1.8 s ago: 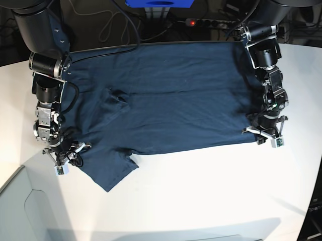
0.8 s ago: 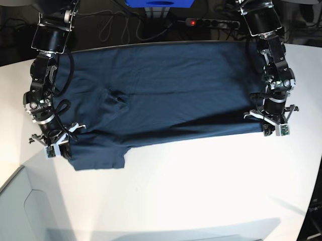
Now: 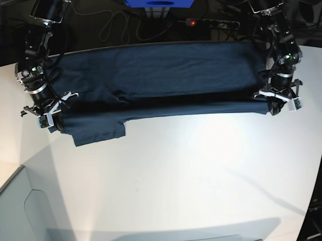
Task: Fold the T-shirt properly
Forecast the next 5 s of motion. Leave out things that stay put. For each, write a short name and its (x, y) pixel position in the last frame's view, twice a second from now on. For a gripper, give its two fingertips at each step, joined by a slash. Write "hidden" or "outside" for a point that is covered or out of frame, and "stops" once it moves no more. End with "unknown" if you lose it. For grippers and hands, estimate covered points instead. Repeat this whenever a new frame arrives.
robot's left gripper: (280, 114)/(279, 115) (272, 103)/(271, 103) (274, 97)/(272, 98) (280, 99)/(268, 103) (277, 97)/(266, 101) (270, 96)/(269, 97) (276, 98)/(276, 98) stops
robot's right gripper: (56, 133)/(56, 133) (58, 119)/(58, 119) (65, 118)/(49, 123) (65, 119)/(49, 124) (65, 119)/(49, 124) (64, 125)/(49, 130) (59, 149)/(43, 151) (82, 149)/(68, 153) (79, 147)/(65, 151) (79, 143)/(66, 147) (79, 141)/(70, 143)

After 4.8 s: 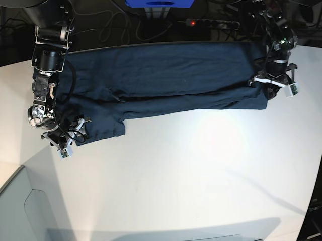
robot's left gripper: (276, 98)/(275, 98) (276, 98)/(276, 99) (278, 104)/(278, 104) (283, 108)/(282, 108) (285, 103)/(284, 103) (285, 100)/(284, 100) (280, 91)/(279, 91) (274, 93)/(273, 93) (273, 92)/(273, 92) (276, 87)/(276, 87) (277, 82)/(276, 82)
robot's right gripper: (82, 140)/(68, 144) (73, 146)/(73, 146) (68, 150)/(67, 150) (74, 116)/(74, 117) (65, 102)/(64, 102) (59, 101)/(59, 101) (73, 81)/(72, 81) (58, 82)/(57, 82) (58, 76)/(58, 77) (61, 78)/(60, 78) (67, 74)/(51, 82)

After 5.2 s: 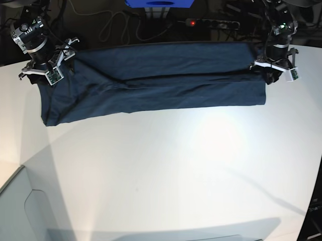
robot's left gripper: (278, 81)/(275, 83) (292, 78)/(280, 84) (291, 79)/(280, 85) (289, 80)/(278, 86) (289, 82)/(279, 88) (289, 77)/(278, 84) (288, 74)/(278, 80) (288, 73)/(277, 80) (284, 69)/(269, 78) (276, 70)/(261, 78) (268, 72)/(259, 77)
robot's right gripper: (67, 79)/(49, 89) (61, 98)/(44, 106) (76, 89)/(60, 98) (77, 68)/(60, 79) (69, 67)/(61, 72) (59, 86)/(58, 87) (59, 103)/(58, 104) (56, 105)/(38, 116) (65, 94)/(46, 105) (73, 87)/(54, 98) (73, 87)/(54, 98)

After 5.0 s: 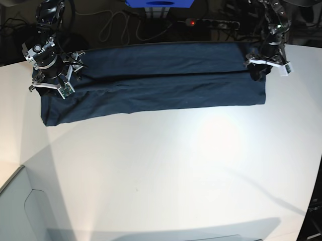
dark blue T-shirt: (151, 80) (151, 81) (152, 85) (131, 85) (121, 85) (117, 86) (116, 86) stops
robot's left gripper: (268, 72)/(259, 77) (261, 75)/(260, 75) (267, 92)/(266, 93) (216, 98)/(215, 98) (162, 99)/(160, 99) (144, 101)/(143, 101) (142, 107)/(140, 107) (137, 104)/(134, 104) (134, 104)/(122, 102) (157, 110)/(145, 109) (151, 110)/(140, 110)

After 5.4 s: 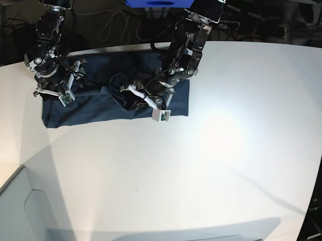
robot's left gripper: (140, 113)/(140, 113) (127, 125)/(127, 125) (126, 126)/(126, 126) (127, 126)/(124, 126) (129, 133)/(114, 134) (218, 140)/(206, 145) (237, 121)/(227, 127) (237, 121)/(227, 127) (244, 112)/(235, 119) (251, 109)/(241, 116) (251, 109)/(241, 116)
robot's right gripper: (77, 92)/(59, 102) (75, 92)/(58, 102) (75, 92)/(58, 102) (75, 92)/(58, 102) (69, 106)/(50, 117) (120, 86)/(101, 102) (132, 78)/(115, 95) (84, 84)/(64, 96) (50, 105)/(31, 108) (57, 103)/(39, 106) (52, 104)/(51, 105)

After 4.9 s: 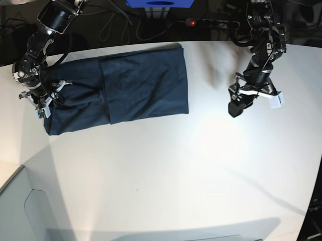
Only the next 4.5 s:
dark blue T-shirt: (116, 88) (115, 88) (114, 88) (117, 88) (117, 88) (113, 87) (127, 89) (139, 89) (151, 88) (161, 87)
robot's left gripper: (251, 109)/(241, 116) (251, 109)/(241, 116) (251, 109)/(242, 116) (251, 109)/(242, 116) (251, 108)/(242, 116) (250, 105)/(241, 112) (250, 104)/(240, 111) (247, 96)/(238, 103) (228, 82)/(228, 82) (219, 89)/(219, 89)
robot's right gripper: (54, 104)/(49, 105) (53, 104)/(44, 105) (54, 103)/(37, 105) (58, 102)/(40, 104) (55, 104)/(53, 104) (50, 108)/(49, 108) (93, 119)/(91, 120) (152, 105)/(151, 106) (158, 102)/(157, 104) (164, 100)/(162, 102)

